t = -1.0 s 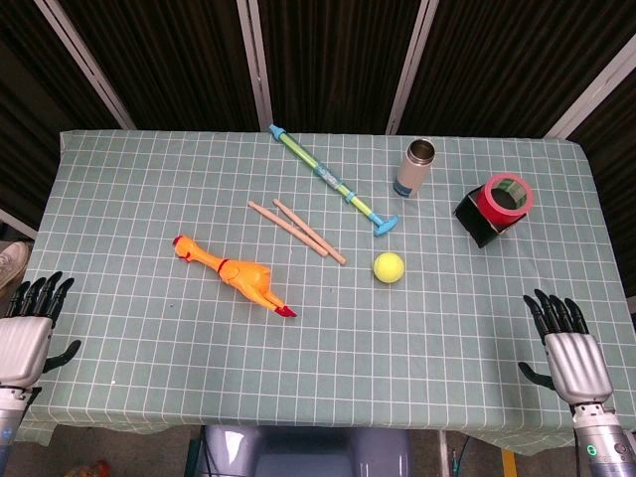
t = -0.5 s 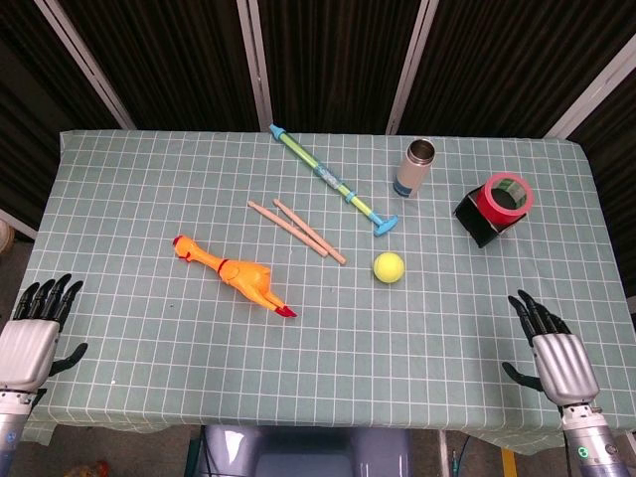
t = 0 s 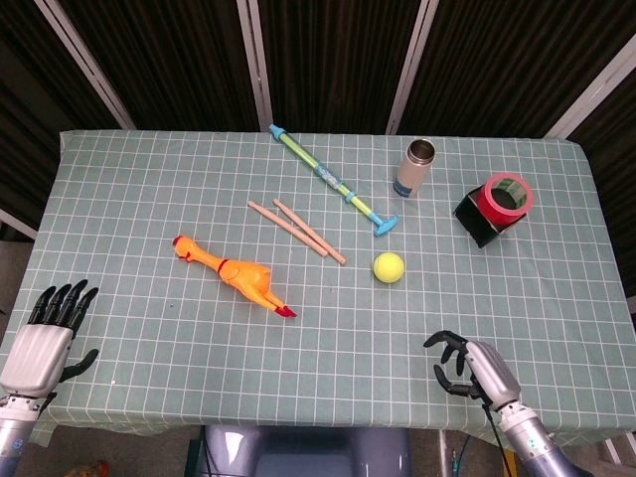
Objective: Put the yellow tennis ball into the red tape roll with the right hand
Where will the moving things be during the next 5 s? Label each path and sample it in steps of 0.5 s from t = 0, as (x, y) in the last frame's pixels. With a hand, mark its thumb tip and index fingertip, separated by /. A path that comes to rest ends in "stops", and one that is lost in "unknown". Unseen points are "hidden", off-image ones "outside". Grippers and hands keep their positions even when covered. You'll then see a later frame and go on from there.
yellow tennis ball: (389, 267) (389, 267) (389, 267) (389, 267) (393, 260) (404, 245) (428, 227) (446, 217) (449, 217) (451, 217) (459, 216)
left robot hand: (96, 351)/(96, 289) (88, 349)/(84, 286) (84, 347)/(79, 284) (84, 345)/(81, 283) (85, 342)/(82, 280) (85, 340)/(81, 279) (85, 338)/(81, 277) (86, 337)/(82, 276) (87, 336)/(83, 276) (88, 336)/(86, 277) (90, 336)/(88, 277)
right robot hand: (435, 366)/(424, 346) (390, 342)/(380, 325) (355, 331)/(353, 316) (361, 315)/(366, 309) (373, 298)/(376, 292) (384, 284)/(388, 278) (396, 261)/(399, 257) (392, 248)/(393, 244) (397, 229)/(400, 222) (410, 226)/(420, 214) (423, 227)/(435, 217)

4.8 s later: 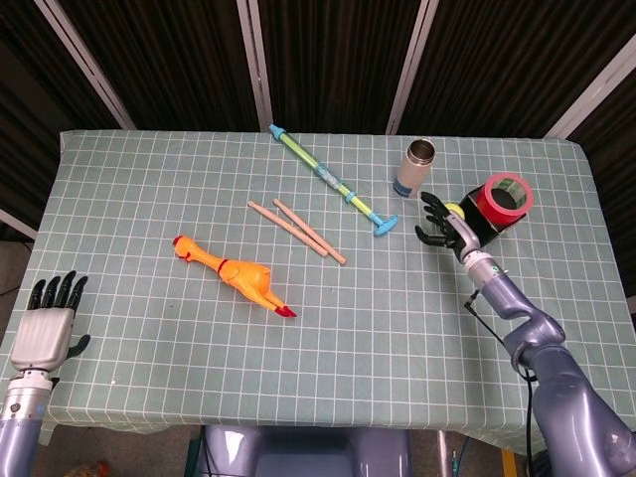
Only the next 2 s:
yellow tennis ball: (452, 217) (470, 214) (482, 212) stops
left robot hand: (88, 336)/(86, 277) (93, 336)/(91, 277) (94, 337)/(93, 279) (93, 343)/(92, 282) (81, 351)/(75, 289)
right robot hand: (416, 227)/(426, 217) (434, 227)/(448, 217) (446, 232)/(457, 211) (436, 260)/(441, 232) (434, 324)/(427, 276)

